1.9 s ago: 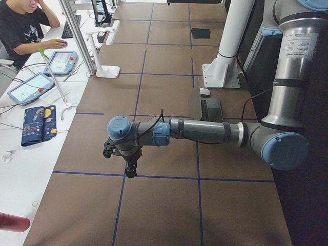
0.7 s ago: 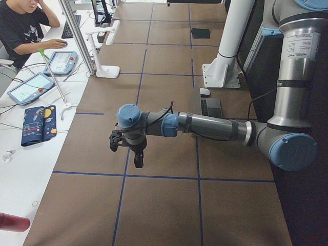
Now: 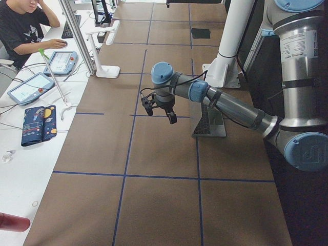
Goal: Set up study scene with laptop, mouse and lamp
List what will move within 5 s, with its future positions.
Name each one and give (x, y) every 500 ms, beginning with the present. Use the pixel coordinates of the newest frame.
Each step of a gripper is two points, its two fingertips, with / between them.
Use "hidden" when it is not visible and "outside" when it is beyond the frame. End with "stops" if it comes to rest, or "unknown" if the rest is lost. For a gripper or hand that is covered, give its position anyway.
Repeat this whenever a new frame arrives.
grey open laptop: (206, 115) (206, 115) (206, 115) (206, 115) (206, 115) (204, 115) (200, 116) (191, 115) (170, 103) (152, 91) (148, 80)
robot's left gripper: (172, 123)/(165, 109) (192, 95)/(178, 87) (200, 92)/(185, 88) (204, 94)/(189, 92) (209, 95)/(194, 95) (206, 99)/(196, 99) (197, 99)/(196, 99) (182, 93)/(181, 93) (162, 81)/(161, 81) (146, 66)/(145, 65) (142, 55)/(141, 55)

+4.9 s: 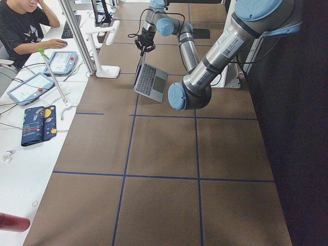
robot's left gripper: (142, 56)/(142, 56) (139, 54)/(138, 53) (140, 56)/(139, 56) (140, 58)/(139, 58) (142, 61)/(138, 59) (152, 60)/(140, 55) (162, 65)/(151, 58) (162, 68)/(151, 60) stops
robot's right gripper: (168, 10)/(166, 7) (168, 10)/(166, 8) (168, 10)/(166, 8) (168, 10)/(166, 8) (168, 11)/(166, 8) (167, 17)/(167, 15) (172, 29)/(173, 25) (184, 27)/(184, 23) (188, 27)/(189, 24) (193, 28)/(194, 25) (195, 30)/(196, 26)

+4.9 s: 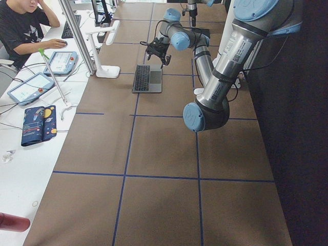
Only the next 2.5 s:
black mouse pad: (200, 33) (200, 33) (200, 33) (199, 31) (192, 30) (172, 33)
robot's right gripper: (195, 30)/(196, 26) (196, 30)/(196, 27) (196, 30)/(196, 29) (197, 29)/(197, 29) (189, 26)/(189, 26) (168, 30)/(168, 30)

